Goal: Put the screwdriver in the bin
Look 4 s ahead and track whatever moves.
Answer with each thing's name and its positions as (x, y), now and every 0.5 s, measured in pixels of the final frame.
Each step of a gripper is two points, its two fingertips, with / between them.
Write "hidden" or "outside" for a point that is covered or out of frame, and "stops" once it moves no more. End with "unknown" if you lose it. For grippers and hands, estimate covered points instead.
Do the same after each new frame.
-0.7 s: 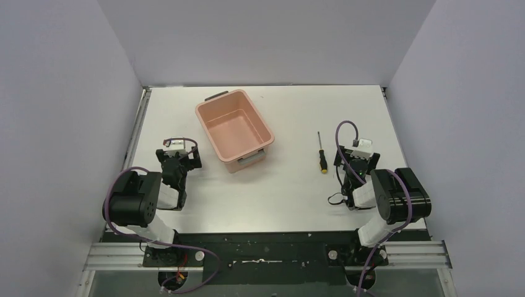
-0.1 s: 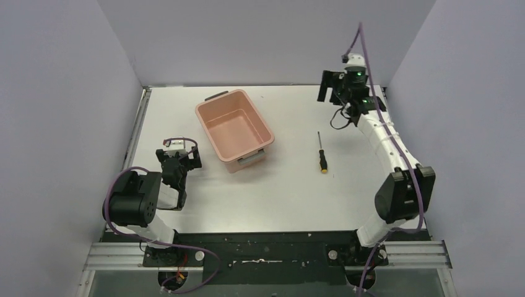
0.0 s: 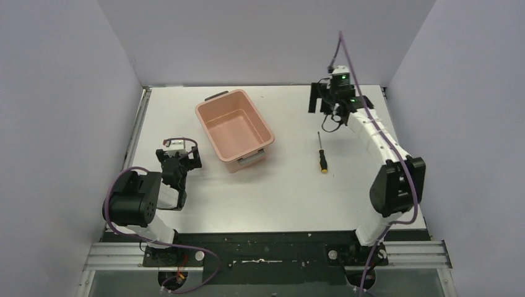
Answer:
black and yellow screwdriver: (322, 153) (322, 133) (321, 113) (292, 103) (230, 116) (235, 130) (237, 137) stops
right gripper: (312, 112)/(348, 113) (314, 108)/(339, 109) (317, 104)/(330, 105) (290, 107)/(296, 107) (228, 123)/(234, 122) (232, 138)/(240, 136) (234, 131)/(253, 128) (257, 118)/(292, 117) (335, 145)/(372, 149)

